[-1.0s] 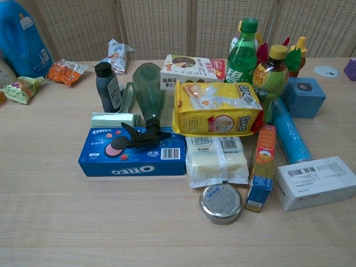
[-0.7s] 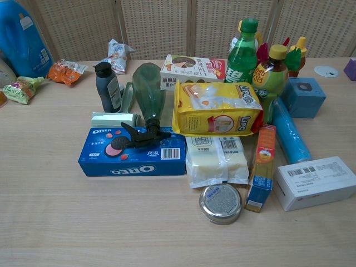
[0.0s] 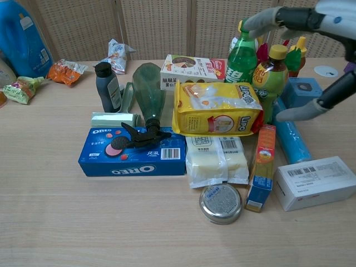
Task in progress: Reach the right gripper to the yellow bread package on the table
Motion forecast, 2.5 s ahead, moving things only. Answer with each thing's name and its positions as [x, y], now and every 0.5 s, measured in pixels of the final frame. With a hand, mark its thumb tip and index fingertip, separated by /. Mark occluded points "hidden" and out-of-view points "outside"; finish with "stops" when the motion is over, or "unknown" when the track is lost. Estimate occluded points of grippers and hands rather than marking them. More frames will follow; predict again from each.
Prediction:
five-fingered robot hand: [278, 117]/[245, 26] [215, 139]/[174, 61] [209, 120]/[183, 60] [209, 121]/[192, 66] [205, 129]/[189, 77] [203, 123]/[195, 85]

